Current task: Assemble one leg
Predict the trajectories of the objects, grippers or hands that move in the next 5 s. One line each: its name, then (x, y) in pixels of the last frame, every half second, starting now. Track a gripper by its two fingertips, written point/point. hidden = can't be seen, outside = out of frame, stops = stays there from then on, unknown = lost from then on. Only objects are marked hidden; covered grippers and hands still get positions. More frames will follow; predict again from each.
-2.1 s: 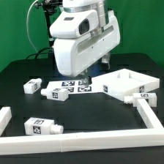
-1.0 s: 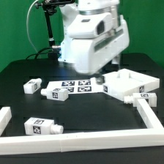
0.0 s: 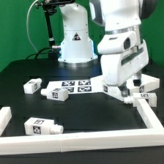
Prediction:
white table leg: (142, 100) (142, 100) (142, 100) (144, 99) (146, 99) (124, 70) (116, 74) (81, 77) (78, 82) (76, 87) (76, 88)
gripper: (127, 94)/(137, 85) (131, 102)/(140, 92) (134, 105)/(143, 95) (135, 103)/(139, 98) (136, 98)/(140, 93) (108, 71)/(113, 67) (105, 75)/(111, 71) (71, 76)/(79, 73) (70, 79)/(78, 76) (67, 87)/(74, 84) (67, 87)/(74, 84)

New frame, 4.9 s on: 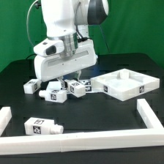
white table leg: (76, 88) (76, 88) (78, 92) stops
white square tabletop: (125, 84) (125, 84) (125, 84) (125, 84) (125, 84) (125, 84) (125, 84) (125, 84) (124, 84) (120, 73) (115, 63)
gripper: (67, 87)/(74, 84) (67, 87)/(74, 84) (69, 91)/(77, 89) (69, 89)/(79, 85) (94, 78)/(110, 73) (97, 82)/(113, 76) (99, 93)/(114, 86) (103, 91)/(109, 89) (106, 90)/(107, 90) (95, 69)/(97, 69) (92, 67)/(94, 66)

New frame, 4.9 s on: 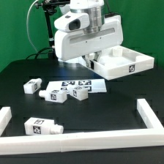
white square tabletop: (116, 62) (111, 70) (109, 76) (107, 85) (106, 94) (109, 105) (111, 113) (112, 115) (113, 117) (114, 119) (114, 119)
gripper: (92, 67)/(94, 66) (84, 74)/(85, 73) (82, 76)/(83, 76) (72, 95)/(74, 94) (73, 97)/(75, 96) (76, 114)/(77, 114) (76, 115)/(78, 114) (79, 121)/(81, 121) (77, 122)/(82, 121) (67, 113)/(91, 110) (71, 97)/(96, 94)

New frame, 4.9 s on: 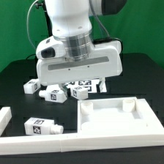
gripper: (71, 96)/(96, 92) (75, 95)/(99, 91) (81, 88)/(104, 82) (83, 98)/(100, 90) (83, 98)/(100, 90) (83, 98)/(100, 90) (79, 89)/(98, 82) (81, 90)/(98, 83) (75, 90)/(93, 83) (74, 91)/(92, 84) (73, 95)/(90, 90)

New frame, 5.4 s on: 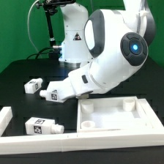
white table leg: (78, 92) (84, 78) (92, 71) (101, 69) (101, 69) (124, 77) (130, 80) (127, 89) (135, 98) (139, 103) (140, 107)
gripper: (73, 96)/(90, 91) (80, 87)/(87, 85) (89, 72)/(97, 70) (98, 69)/(107, 67) (97, 69)/(107, 67) (116, 73)/(128, 70) (125, 71)/(138, 69) (117, 80)/(130, 78) (129, 90)/(141, 88) (135, 96)/(148, 94) (135, 101)/(147, 99)

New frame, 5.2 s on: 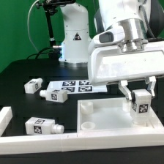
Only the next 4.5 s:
white table leg: (141, 108) (139, 108) (138, 108) (138, 108) (137, 108) (137, 109) (138, 109) (139, 108) (140, 108) (141, 109)
gripper: (135, 100)/(147, 98) (128, 102)/(154, 98) (126, 103)/(157, 97) (121, 105)/(151, 99) (129, 104)/(143, 101) (131, 102)/(142, 104) (133, 101)/(140, 105) (131, 100)/(160, 100) (127, 105)/(157, 99) (135, 103)/(149, 101)

